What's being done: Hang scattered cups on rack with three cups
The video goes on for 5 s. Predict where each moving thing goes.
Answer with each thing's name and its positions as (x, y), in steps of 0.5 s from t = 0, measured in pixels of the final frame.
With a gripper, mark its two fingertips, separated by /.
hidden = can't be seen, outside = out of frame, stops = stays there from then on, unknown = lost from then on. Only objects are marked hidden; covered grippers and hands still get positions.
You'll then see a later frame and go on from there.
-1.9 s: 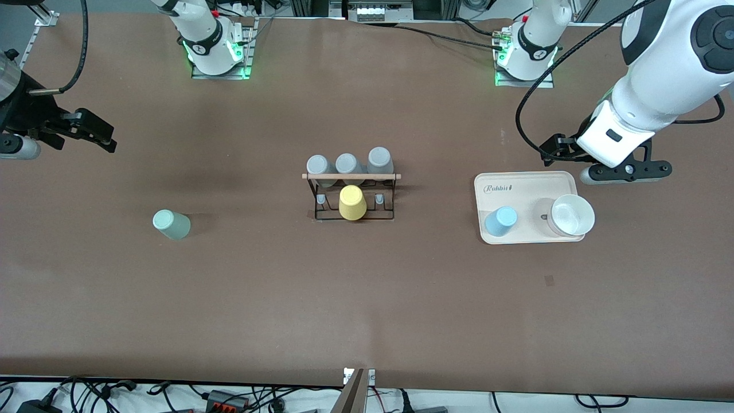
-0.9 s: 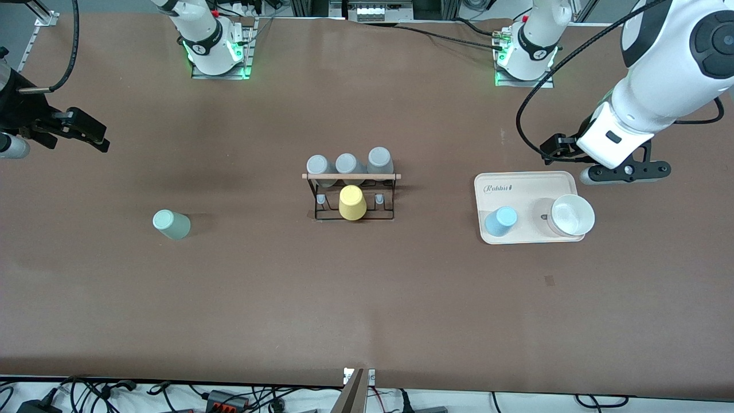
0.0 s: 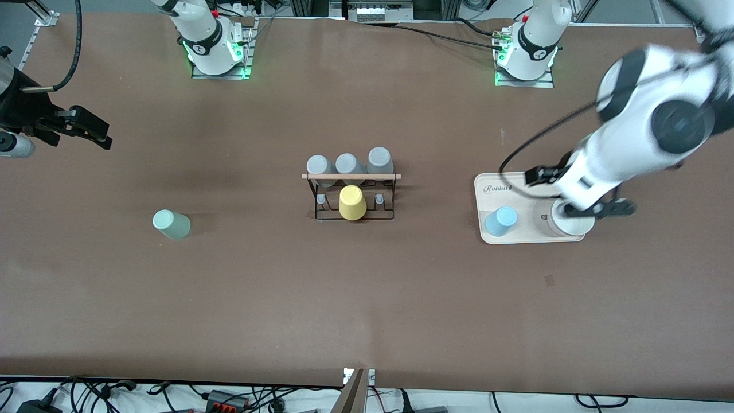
light blue cup: (500, 221) (500, 221) (500, 221) (490, 218) (476, 214) (456, 208) (421, 200) (395, 195) (383, 197) (381, 200) (380, 202)
robot's left gripper: (532, 182)/(571, 180) (497, 210)/(530, 209) (488, 214)/(519, 214) (489, 216)/(515, 216) (489, 216)/(511, 216) (446, 204)/(467, 199) (415, 199)/(434, 187) (388, 194)/(407, 183) (374, 194)/(393, 183) (377, 197)/(399, 187) (458, 210)/(490, 199)
robot's right gripper: (60, 142)/(108, 145) (63, 143)/(110, 147) (67, 144)/(114, 147) (68, 144)/(115, 147) (68, 144)/(115, 147) (69, 145)/(116, 148) (71, 147)/(117, 150) (92, 168)/(135, 171) (116, 212)/(153, 212) (134, 217)/(167, 216) (145, 220)/(177, 219)

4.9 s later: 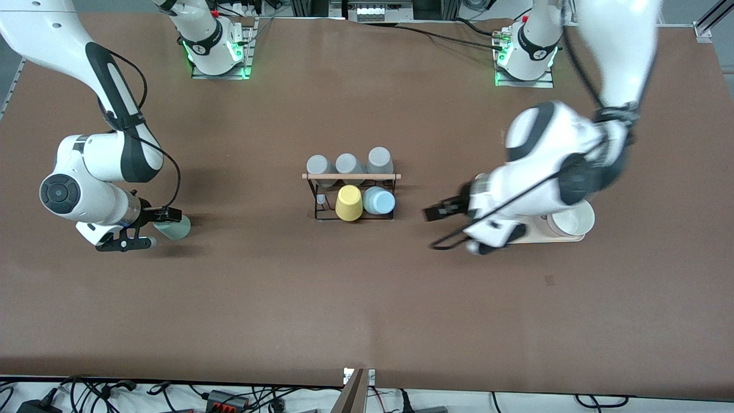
mint green cup: (172, 224) (173, 226) (175, 227) (201, 221) (256, 209) (300, 202) (318, 204) stops
robot's left gripper: (429, 212)/(461, 200) (535, 203)/(574, 197) (570, 188)/(614, 186) (570, 172)/(614, 169) (582, 169)/(627, 165) (582, 168)/(627, 164) (578, 169)/(622, 166) (575, 173)/(619, 170) stops
robot's right gripper: (144, 221)/(176, 219) (152, 220)/(173, 219) (154, 224)/(177, 222) (179, 215)/(204, 214) (239, 197)/(264, 200) (285, 188)/(310, 192) (305, 189)/(328, 195) (306, 194)/(329, 199) (309, 198)/(331, 203) (292, 205)/(327, 209) (186, 212)/(226, 221)

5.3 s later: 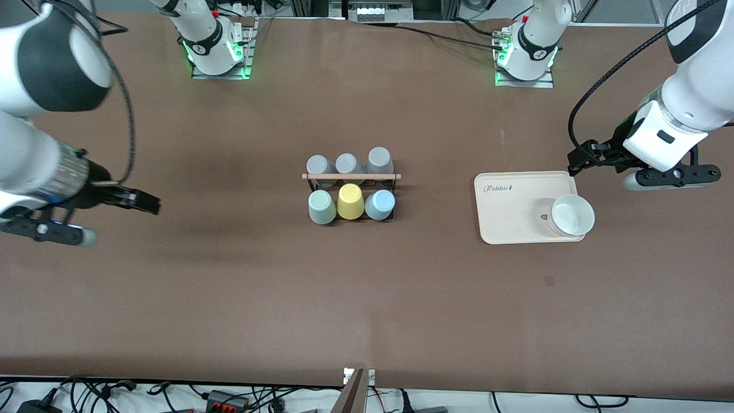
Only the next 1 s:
robot's right gripper: (112, 200)/(155, 209) (84, 162)/(131, 169) (81, 147)/(127, 153)

